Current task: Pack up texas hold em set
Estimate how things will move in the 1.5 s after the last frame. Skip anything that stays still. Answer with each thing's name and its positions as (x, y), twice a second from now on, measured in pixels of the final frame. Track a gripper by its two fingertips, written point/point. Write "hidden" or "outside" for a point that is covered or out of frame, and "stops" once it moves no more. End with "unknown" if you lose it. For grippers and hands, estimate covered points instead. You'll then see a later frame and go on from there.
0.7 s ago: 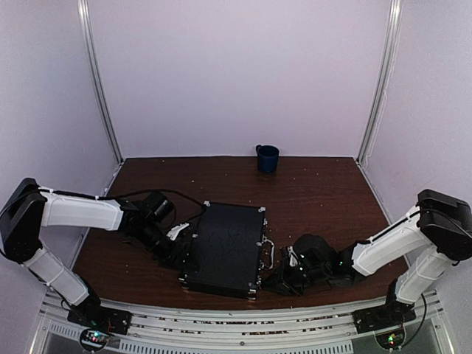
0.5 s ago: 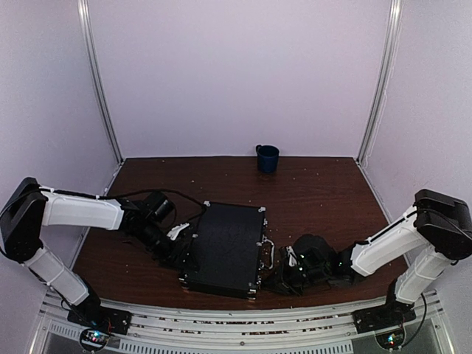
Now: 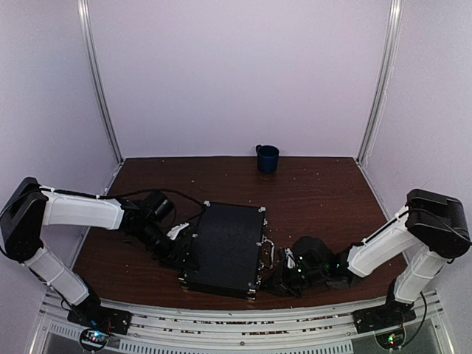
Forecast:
robot's left gripper: (187, 270)/(199, 269) (182, 245)/(196, 245) (187, 191)/(203, 189) (106, 189)/(121, 181)
robot's right gripper: (260, 289)/(260, 289) (266, 276)/(271, 279) (261, 193)/(276, 199) (330, 173)/(345, 178)

